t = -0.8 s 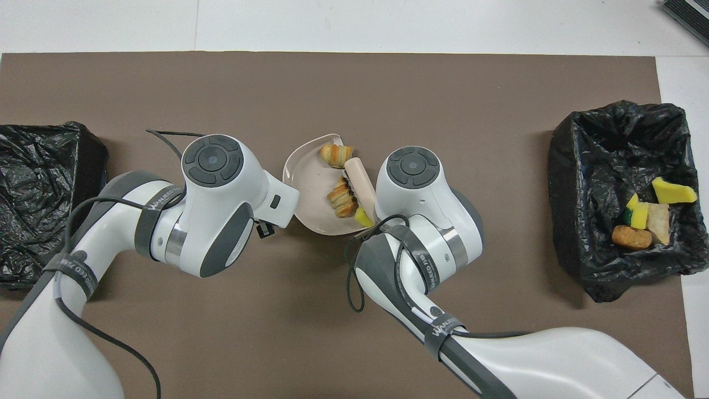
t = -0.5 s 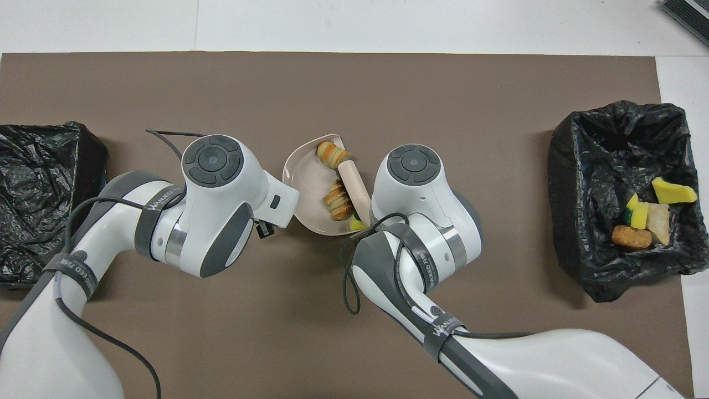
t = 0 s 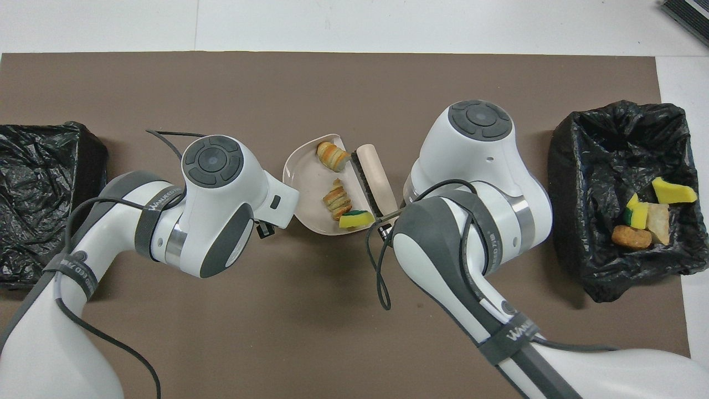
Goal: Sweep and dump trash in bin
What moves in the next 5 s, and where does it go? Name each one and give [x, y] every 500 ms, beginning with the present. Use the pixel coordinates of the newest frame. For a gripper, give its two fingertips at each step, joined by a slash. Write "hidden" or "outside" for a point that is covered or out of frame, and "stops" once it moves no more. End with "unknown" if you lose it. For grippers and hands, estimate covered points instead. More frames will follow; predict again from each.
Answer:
beige dustpan: [311, 190] [308, 188] [306, 187] [304, 187] [283, 179] [193, 173] [67, 173] hidden hidden hidden [0, 196]
beige hand brush: [391, 209] [398, 200] [381, 208] [365, 218] [380, 223] [367, 266] [347, 312] [344, 321] stops
toy croissant: [331, 155] [328, 154] [322, 156] [316, 157] [300, 150] [217, 141] [94, 140] hidden [1, 180] [17, 193] [22, 195]
toy croissant: [337, 199] [333, 199] [322, 203] [308, 208] [286, 200] [195, 195] [67, 198] hidden hidden hidden hidden
yellow-green sponge piece: [356, 219] [353, 199] [340, 197] [327, 205] [307, 199] [216, 196] [90, 199] hidden [4, 238] [4, 239] hidden
robot's left gripper: [265, 216]/[260, 203] [262, 215]/[257, 202] [258, 213]/[253, 200] [256, 212]/[252, 199] [235, 202]/[231, 189] [132, 184]/[130, 169] outside outside outside outside outside
robot's right gripper: [408, 239]/[397, 244] [431, 223]/[421, 228] [401, 228]/[392, 233] [376, 247]/[366, 252] [411, 243]/[400, 247] [388, 295]/[376, 297] [356, 345]/[344, 346] [352, 354]/[341, 355] [363, 337]/[321, 340] [423, 265]/[374, 274] [503, 209]/[451, 220]

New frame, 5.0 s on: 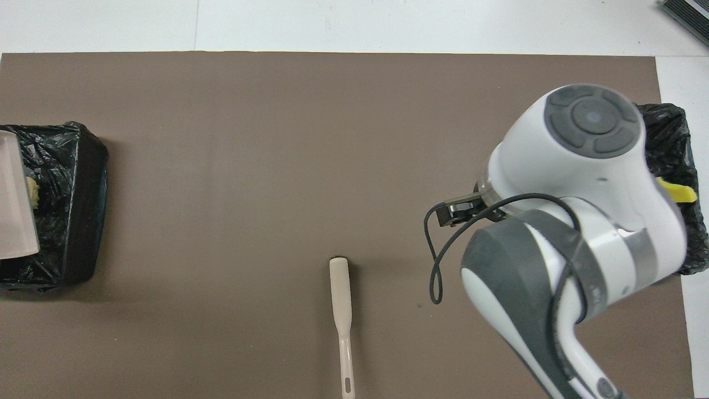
beige dustpan: [0, 196] [51, 175] [144, 153] [234, 138] [302, 140] [332, 148] stops
robot's left gripper: outside outside [113, 203]/[99, 194] [232, 188]/[217, 185] [306, 188]/[292, 188] [339, 192]/[325, 193] [345, 190]/[310, 191] [296, 179]/[251, 180] [176, 170]/[121, 167] [53, 184]/outside [33, 193]/outside
robot's right gripper: [506, 208]/[455, 219] [560, 186]/[507, 189] [621, 170]/[567, 168] [673, 176]/[613, 173] stops

